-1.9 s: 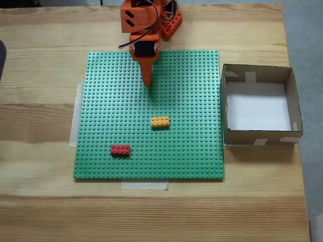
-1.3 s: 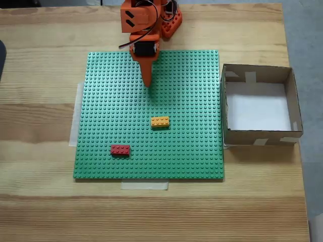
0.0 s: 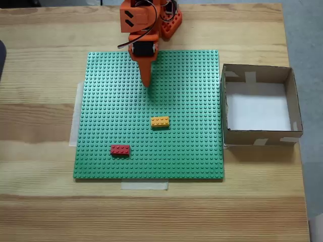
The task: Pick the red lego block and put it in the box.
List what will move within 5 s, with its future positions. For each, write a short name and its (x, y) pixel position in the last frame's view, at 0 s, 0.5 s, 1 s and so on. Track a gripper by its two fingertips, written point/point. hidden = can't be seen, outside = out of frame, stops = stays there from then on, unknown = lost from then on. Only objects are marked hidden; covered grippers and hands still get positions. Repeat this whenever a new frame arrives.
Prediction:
gripper: (145, 88)/(145, 88) (142, 86)/(142, 86) (136, 80)/(136, 80) (116, 85)/(116, 85) (107, 103)/(106, 105) (110, 115)/(108, 134) (117, 127)/(115, 146) (116, 138)/(112, 158) (119, 145)/(115, 164) (121, 146)/(118, 166) (122, 146)/(118, 166)

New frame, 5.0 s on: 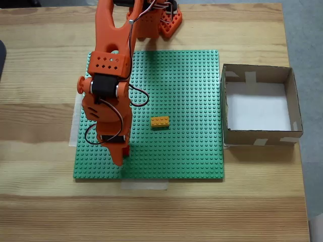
red lego block: (120, 150) (120, 150) (120, 151) (120, 152) (118, 147) (122, 131) (157, 99) (194, 80) (232, 62) (254, 49) (267, 50)
gripper: (122, 146)/(118, 166) (122, 148)/(118, 168) (122, 151)/(119, 160) (121, 153)/(120, 160) (120, 152)/(118, 158) (119, 133)/(117, 138) (159, 99)/(160, 102) (197, 83)/(200, 85) (234, 65)/(238, 65) (257, 50)/(262, 50) (267, 53)/(272, 53)

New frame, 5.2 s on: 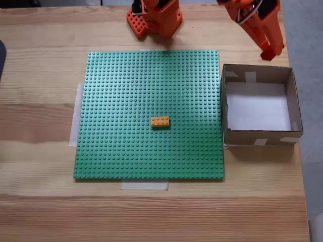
red lego block: (273, 51) (271, 64) (265, 77) (258, 95) (256, 112) (256, 124) (256, 132) (254, 131) (264, 114) (265, 95) (260, 96)
gripper: (273, 55)/(278, 55) (273, 68)/(279, 70) (267, 78)/(272, 80) (260, 95)/(264, 99) (253, 118)/(257, 123) (256, 131)/(260, 135) (254, 136)/(258, 139) (253, 133)/(258, 137) (260, 121)/(264, 125) (266, 95)/(271, 98) (256, 97)/(261, 100)

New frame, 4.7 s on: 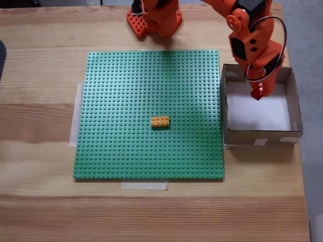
red lego block: (261, 91) (259, 99) (260, 106) (262, 112) (266, 121) (269, 124) stops
gripper: (260, 94)/(265, 97) (259, 100)/(264, 103) (259, 109)/(264, 112) (262, 113)/(267, 116) (263, 113)/(277, 123) (270, 112)/(283, 119) (277, 107)/(284, 109) (228, 108)/(228, 108) (156, 93)/(156, 93) (144, 92)/(144, 92) (146, 97)/(146, 97)

